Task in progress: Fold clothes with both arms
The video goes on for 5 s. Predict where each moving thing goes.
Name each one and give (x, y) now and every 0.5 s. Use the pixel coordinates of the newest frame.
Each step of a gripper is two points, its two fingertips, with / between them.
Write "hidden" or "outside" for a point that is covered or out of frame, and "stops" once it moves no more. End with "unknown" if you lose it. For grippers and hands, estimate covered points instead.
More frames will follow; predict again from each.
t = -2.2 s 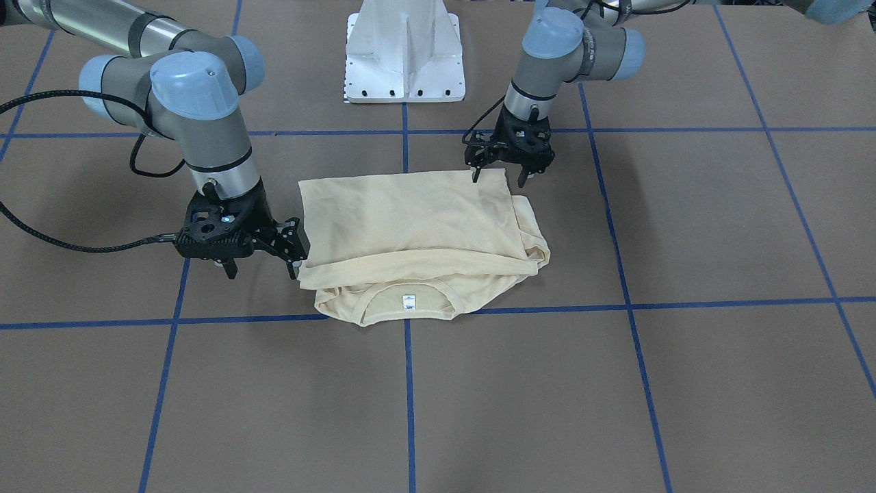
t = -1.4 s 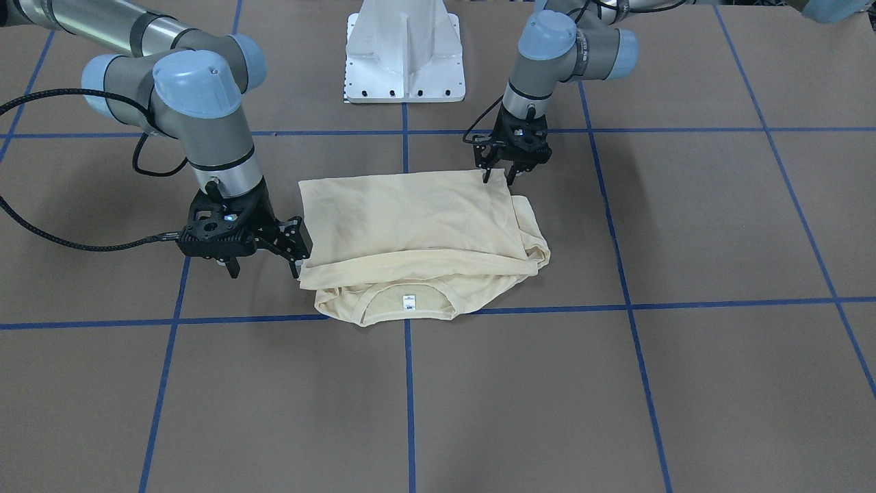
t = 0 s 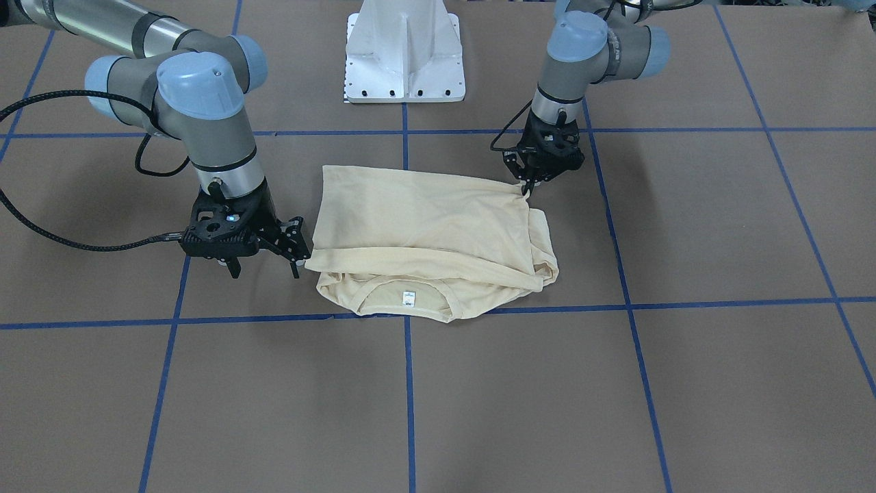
cream T-shirt: (430, 244) (449, 271) (467, 298) (474, 308) (478, 314) (479, 316) (479, 316) (479, 316) (477, 315) (460, 304) (444, 292)
robot's left gripper: (527, 194)/(526, 194) (569, 271)/(568, 271) (567, 366)/(566, 366) (602, 409)/(574, 404) (634, 373)/(573, 354) (633, 361)/(572, 343) (633, 359)/(573, 341) stops
robot's right gripper: (297, 275)/(241, 275) (301, 272)/(246, 273) (305, 271)/(250, 271) (316, 265)/(261, 266) (382, 254)/(332, 250) (410, 261)/(371, 256) (399, 259)/(372, 255) (392, 257)/(384, 256) (386, 255)/(385, 255) (349, 232)/(349, 232) (342, 203)/(342, 202)

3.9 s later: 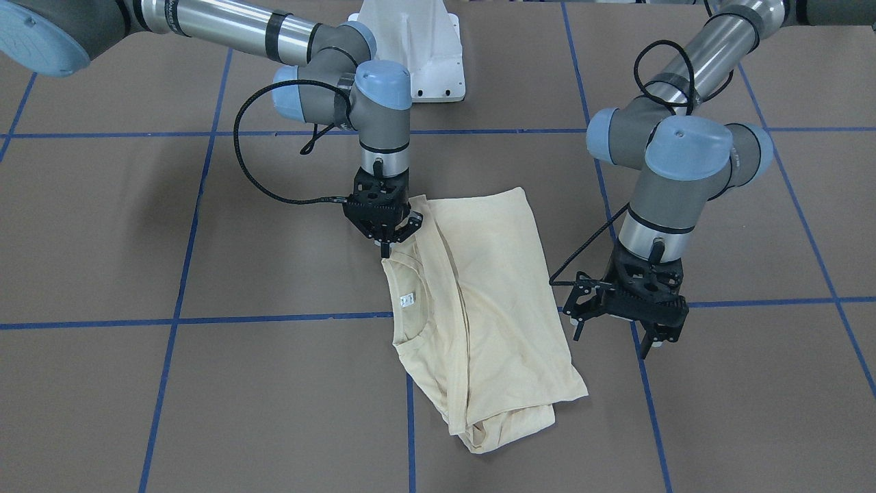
cream T-shirt: (479, 316) (462, 305) (445, 293) (428, 282) stops
robot's right gripper: (386, 256)/(386, 256) (352, 237)/(352, 237) (342, 204)/(342, 204) (355, 208)/(328, 207) (389, 233)/(340, 229) (423, 271)/(374, 263) (420, 276)/(373, 269) (415, 271)/(368, 263) stops

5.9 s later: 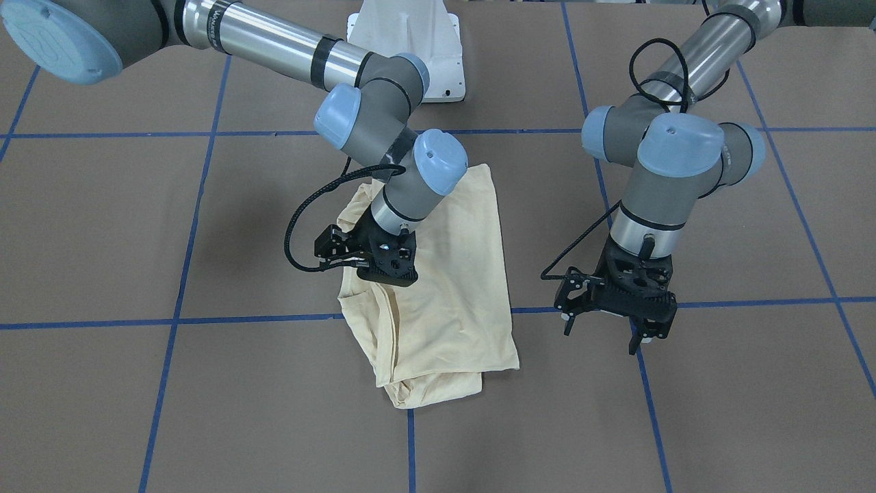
robot's left gripper: (628, 350)/(569, 332) (627, 349)/(568, 331) (627, 349)/(568, 331) (627, 349)/(569, 331) (628, 349)/(569, 331) (627, 348)/(568, 330) (625, 347)/(567, 329) (602, 318)/(547, 303) (537, 233)/(492, 222) (520, 191)/(478, 183) (505, 181)/(479, 177)
robot's right gripper: (368, 276)/(322, 268) (330, 277)/(282, 269) (355, 270)/(305, 265) (402, 300)/(351, 299) (394, 320)/(344, 317) (366, 338)/(316, 334) (321, 355)/(266, 351) (329, 300)/(271, 299) (336, 224)/(283, 224) (349, 199)/(298, 199) (346, 198)/(296, 198)

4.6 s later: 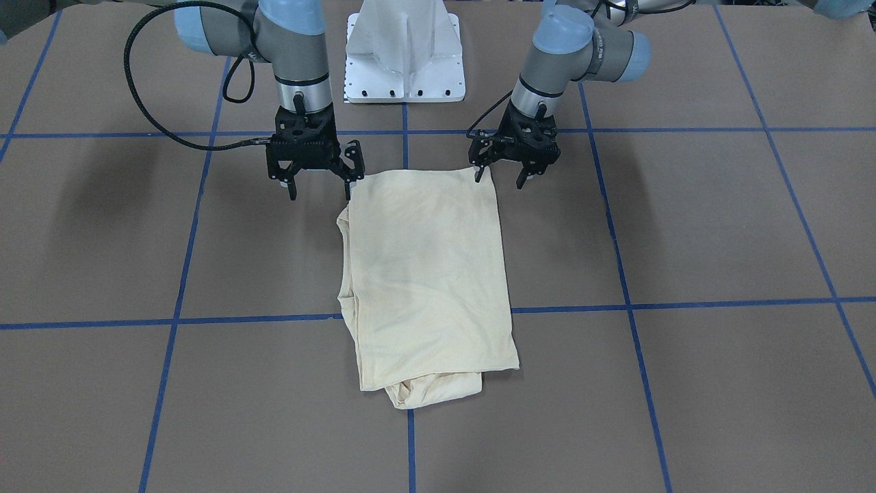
robot's left gripper: (518, 187)/(478, 180) (501, 180)/(476, 175) (497, 178)/(472, 174) (493, 174)/(469, 169) (492, 173)/(469, 169) (491, 172)/(469, 168) (491, 173)/(470, 170) (483, 173)/(477, 172) stops
robot's right gripper: (347, 198)/(297, 199) (346, 198)/(296, 198) (345, 198)/(296, 198) (346, 197)/(296, 198) (346, 197)/(296, 197) (346, 197)/(296, 197) (347, 196)/(297, 197) (348, 195)/(298, 196) (361, 193)/(314, 194) (370, 204)/(330, 203) (368, 209)/(334, 207)

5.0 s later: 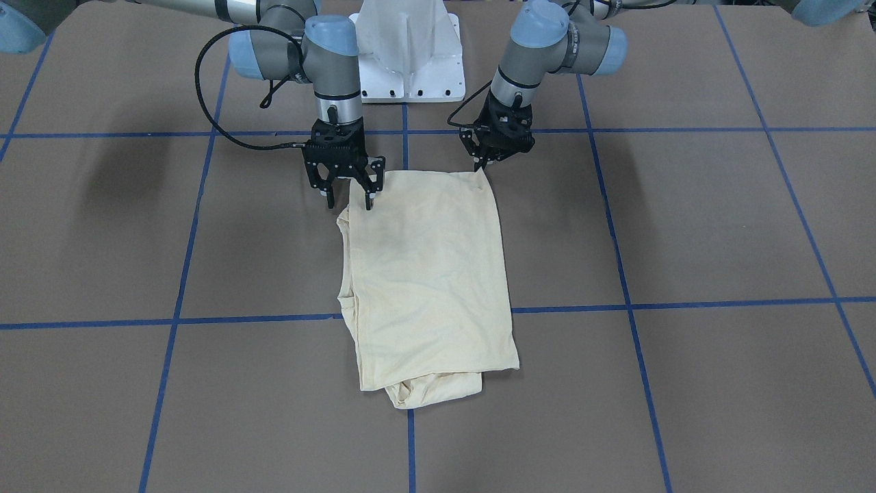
cream T-shirt: (427, 282) (427, 283) (427, 283) (427, 284) (423, 271) (414, 239) (405, 208) (405, 224) (404, 239) (404, 252) (404, 255)
robot's left gripper: (479, 170)/(478, 170) (478, 170)/(477, 170) (479, 170)/(478, 170) (478, 170)/(477, 169) (473, 168)/(472, 167) (464, 148)/(464, 147) (459, 93)/(458, 93) (455, 121)/(455, 121) (466, 161)/(465, 161) (475, 209)/(474, 209) (479, 253)/(478, 253)
robot's right gripper: (368, 209)/(334, 207) (364, 211)/(345, 210) (361, 213)/(345, 212) (357, 215)/(346, 214) (351, 214)/(351, 214) (355, 183)/(354, 183) (345, 124)/(344, 124) (342, 158)/(341, 158) (339, 196)/(338, 196) (332, 219)/(332, 219) (335, 249)/(334, 249)

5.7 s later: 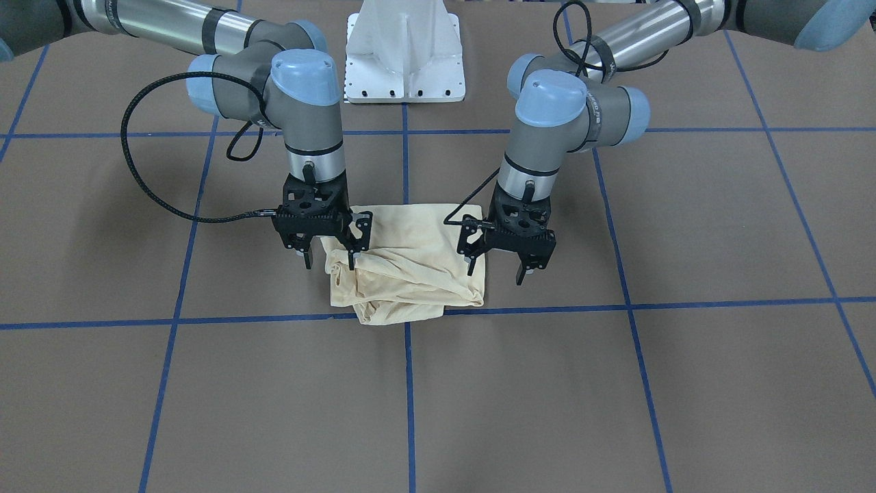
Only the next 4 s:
robot's left gripper: (519, 283)/(474, 273) (539, 282)/(488, 268) (540, 281)/(489, 267) (541, 281)/(490, 267) (541, 280)/(490, 266) (548, 263)/(496, 248) (593, 214)/(537, 198) (754, 191)/(688, 174) outside/(864, 167)
robot's right gripper: (356, 264)/(313, 264) (389, 242)/(340, 243) (372, 247)/(349, 249) (361, 266)/(352, 267) (326, 312)/(326, 312) (314, 329)/(304, 329) (221, 286)/(161, 293) (11, 215)/outside outside

